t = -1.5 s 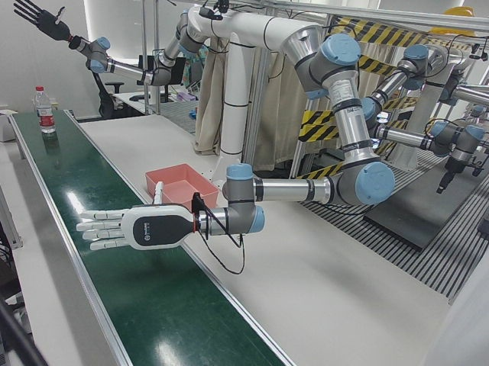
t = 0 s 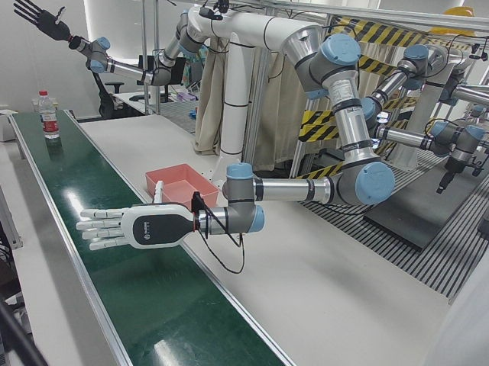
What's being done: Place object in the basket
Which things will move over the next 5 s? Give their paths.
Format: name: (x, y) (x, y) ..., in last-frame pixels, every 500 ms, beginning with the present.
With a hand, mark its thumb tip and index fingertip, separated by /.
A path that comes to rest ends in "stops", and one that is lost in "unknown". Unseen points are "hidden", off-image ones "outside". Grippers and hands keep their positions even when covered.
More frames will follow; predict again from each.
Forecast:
clear water bottle with red cap and label: (49, 116) (50, 118) (52, 120) (53, 123) (56, 125) (58, 128) (59, 131) (61, 134) (63, 136) (65, 139) (67, 141)

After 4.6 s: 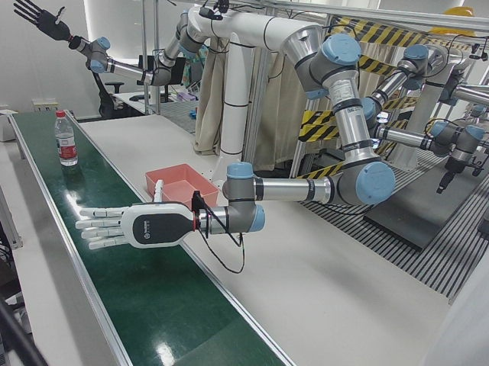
clear water bottle with red cap and label: (66, 140) (67, 142) (70, 145) (72, 149) (75, 152) (77, 156) (79, 159) (81, 163) (84, 166) (86, 169) (88, 173)
right hand: (160, 181)/(80, 212) (160, 181)/(80, 212) (155, 177)/(77, 206) (148, 172)/(72, 199) (140, 165)/(65, 190) (133, 158)/(60, 181) (132, 157)/(61, 180) (131, 157)/(61, 178) (129, 156)/(61, 176) (128, 157)/(60, 175) (127, 157)/(58, 173)

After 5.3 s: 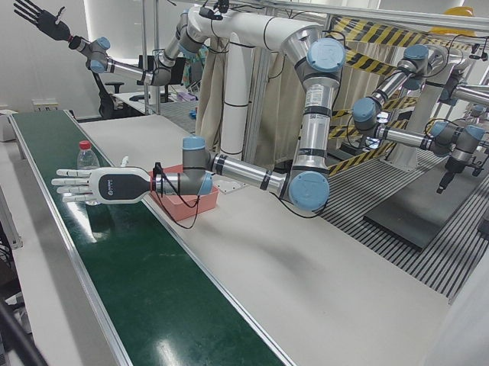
clear water bottle with red cap and label: (89, 175) (95, 181) (93, 178) (92, 174) (99, 167) (123, 152) (146, 140) (162, 135) (167, 134) (172, 149) (177, 171)
right hand: (127, 157)/(57, 172) (115, 159)/(47, 174) (106, 155)/(51, 166) (96, 151)/(56, 157) (98, 145)/(69, 147) (122, 134)/(99, 135) (146, 123)/(126, 125) (164, 114)/(141, 119) (178, 105)/(142, 117) (182, 101)/(142, 116) (182, 101)/(140, 115)

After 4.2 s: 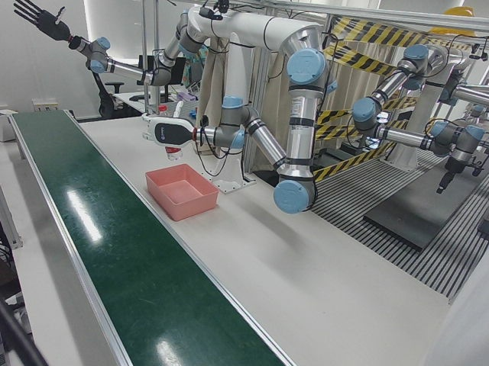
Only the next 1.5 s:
clear water bottle with red cap and label: (169, 134) (174, 156) (179, 178) (183, 194)

